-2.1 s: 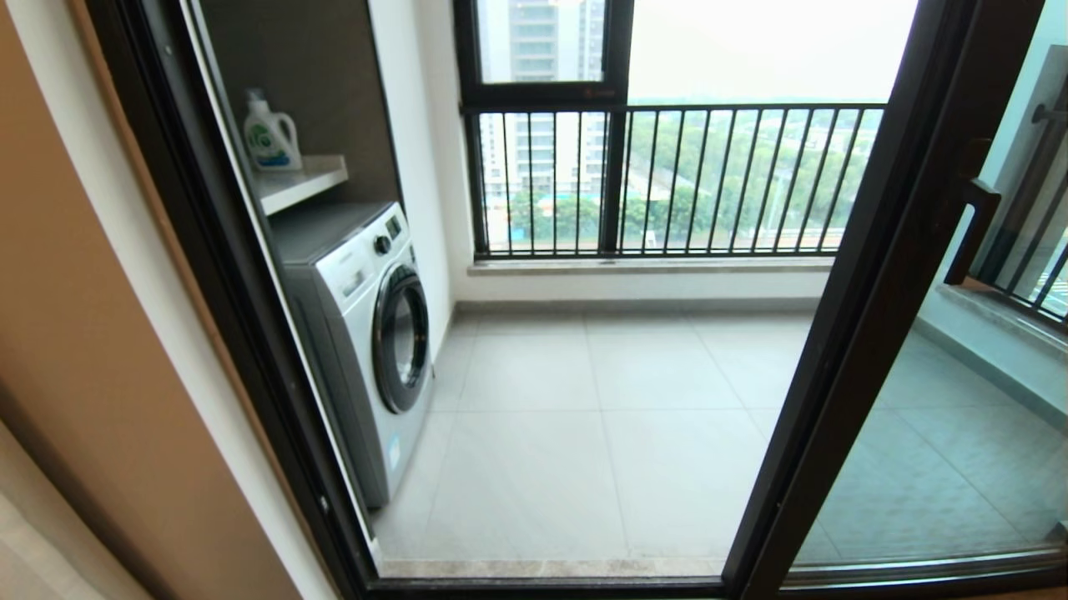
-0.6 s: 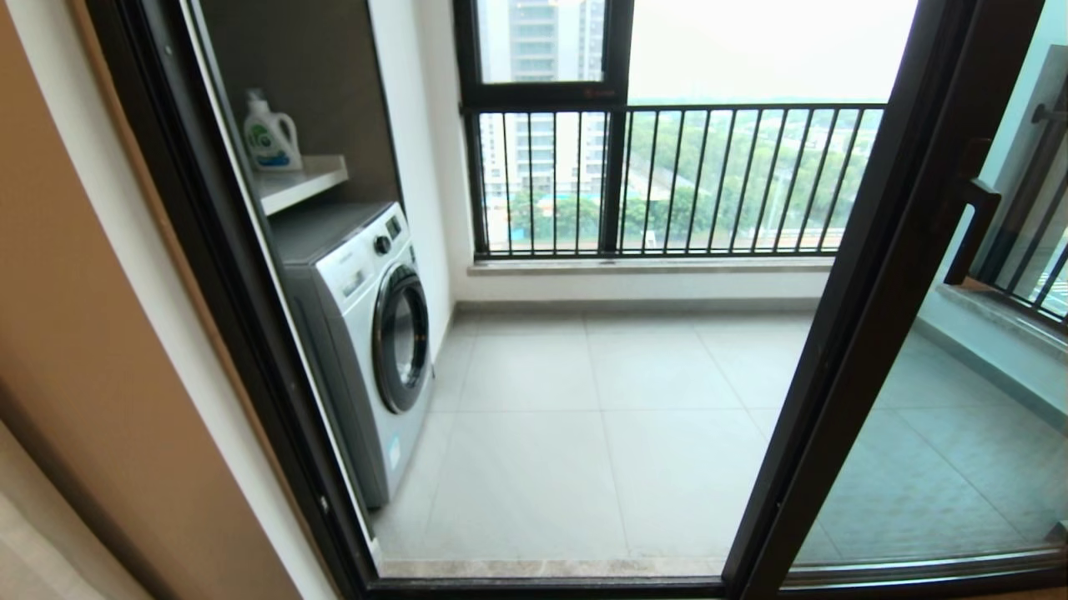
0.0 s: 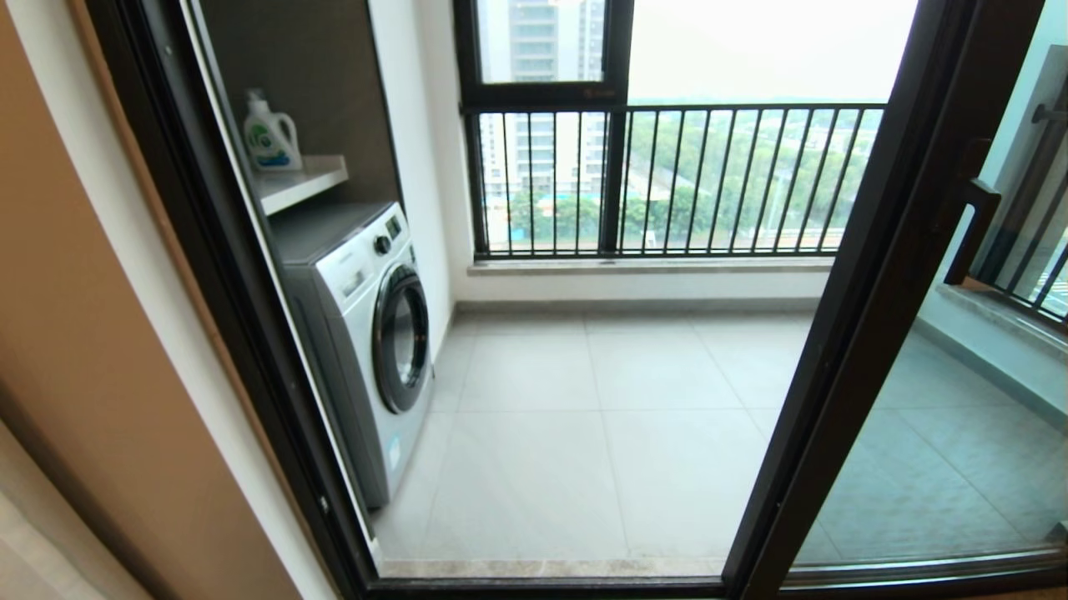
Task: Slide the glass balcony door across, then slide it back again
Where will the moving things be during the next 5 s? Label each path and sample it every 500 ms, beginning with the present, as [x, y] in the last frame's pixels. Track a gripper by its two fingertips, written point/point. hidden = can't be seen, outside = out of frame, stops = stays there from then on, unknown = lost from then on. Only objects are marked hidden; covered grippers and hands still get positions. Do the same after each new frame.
right gripper: outside outside outside outside outside outside outside [978, 224]/[981, 217] [975, 230]/[978, 223] [961, 229]/[964, 222] [933, 231]/[936, 224]

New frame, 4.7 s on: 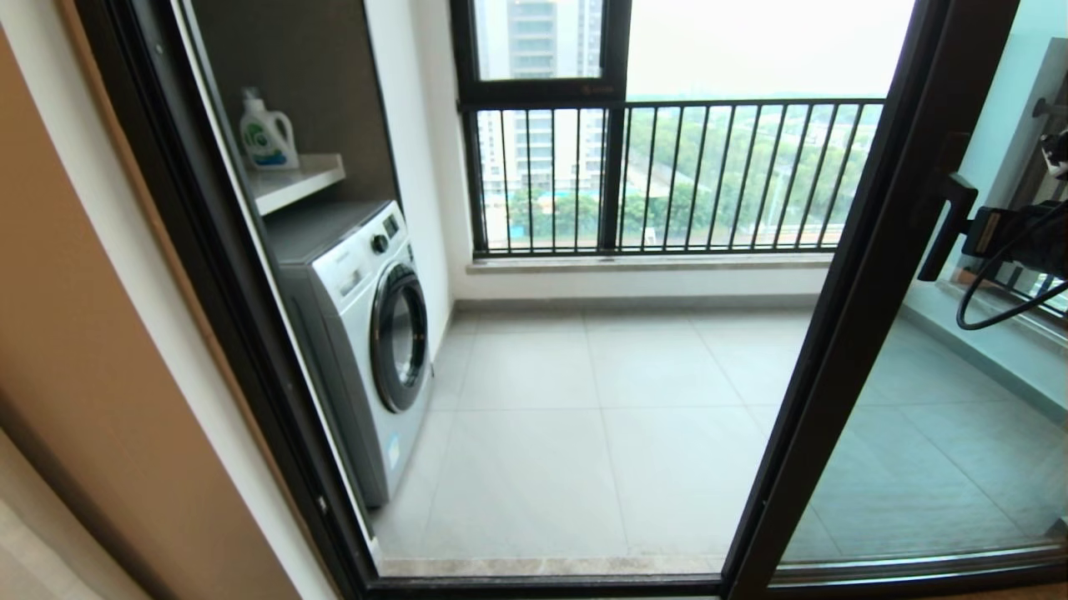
black-framed sliding glass door: [948, 328] [935, 322] [917, 316] [898, 311] [879, 305] [879, 305] [879, 305] [879, 305] [876, 304] [862, 302] [839, 299]
right gripper: [953, 228]/[956, 222] [915, 233]/[919, 226] [888, 236]/[892, 230] [862, 239]/[866, 233] [836, 242]/[839, 237] [822, 238]/[825, 232] [808, 233]/[812, 227] [786, 233]/[789, 226] [766, 229]/[770, 222] [734, 230]/[737, 223] [680, 233]/[685, 227]

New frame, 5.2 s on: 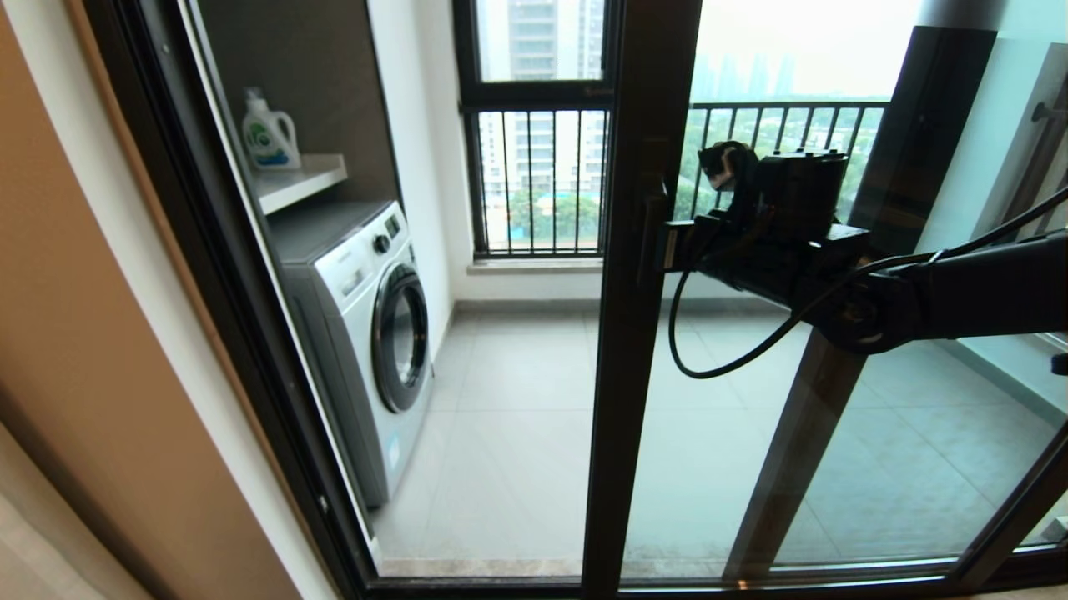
black-framed sliding glass door: [829, 297] [816, 295] [803, 294] [791, 293] [780, 291] [770, 290] stops
right gripper: [656, 233]/[661, 228] [626, 237]/[631, 232] [597, 241]/[602, 236] [580, 245]/[585, 240] [589, 251]/[594, 246] [598, 256]/[603, 251] [669, 258]/[674, 252] outside outside outside outside

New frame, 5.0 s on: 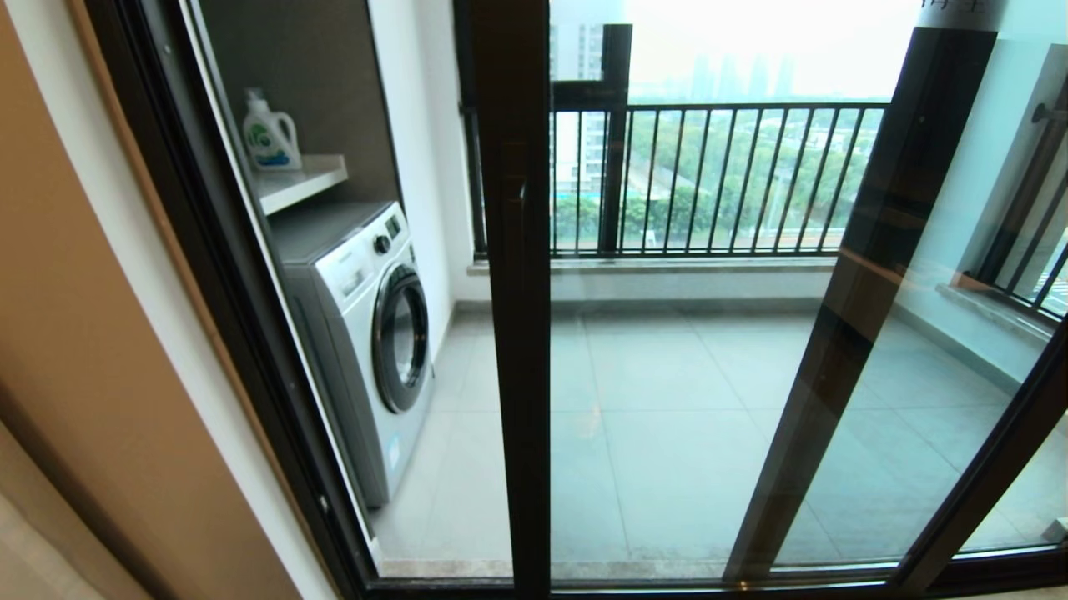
left gripper: outside outside outside [112, 393]/[120, 403] [292, 266]/[298, 274] [475, 204]/[481, 210] [537, 216]/[544, 221] [550, 215]/[556, 219] [536, 217]/[542, 220] [523, 216]/[529, 220] [510, 216]/[517, 219]

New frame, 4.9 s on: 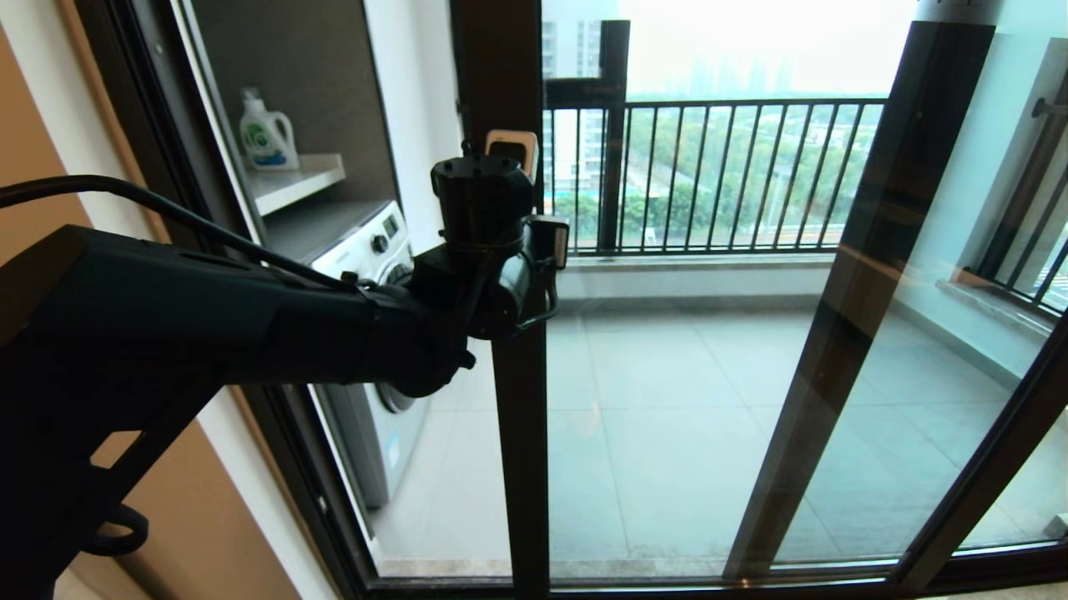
black-framed sliding glass door: [766, 290] [749, 288] [718, 286] [685, 284] [654, 281] [625, 279] [596, 277] [577, 275] stops
left gripper: [517, 215]/[524, 218] [491, 218]/[497, 221] [439, 221]/[446, 224] [386, 223]/[393, 226] [334, 226]/[341, 229] [290, 230]/[297, 234] [246, 235]/[253, 239] [215, 237]/[222, 240] [211, 233]/[217, 236] [206, 229]/[213, 233] [201, 227]/[208, 230]

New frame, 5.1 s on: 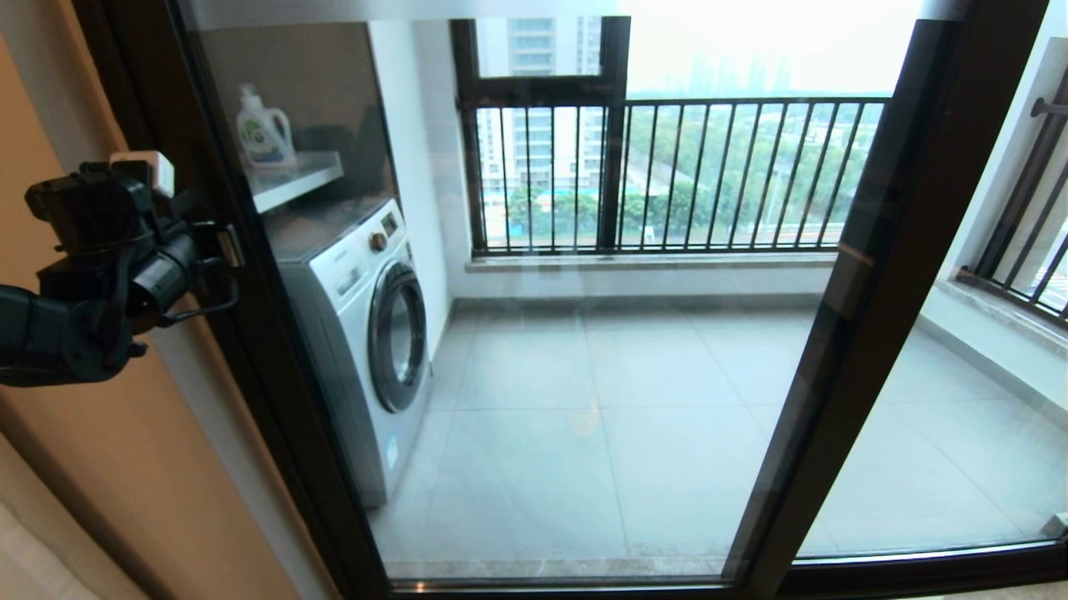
left gripper: [200, 227]/[207, 230] [200, 229]/[207, 235] [156, 244]/[161, 252] [153, 253]/[160, 260] [183, 272]/[189, 279] [193, 272]/[200, 278] [200, 268]/[207, 273] [232, 258]/[239, 264] [239, 245]/[245, 252] [237, 226]/[244, 235] [235, 262]/[241, 271]

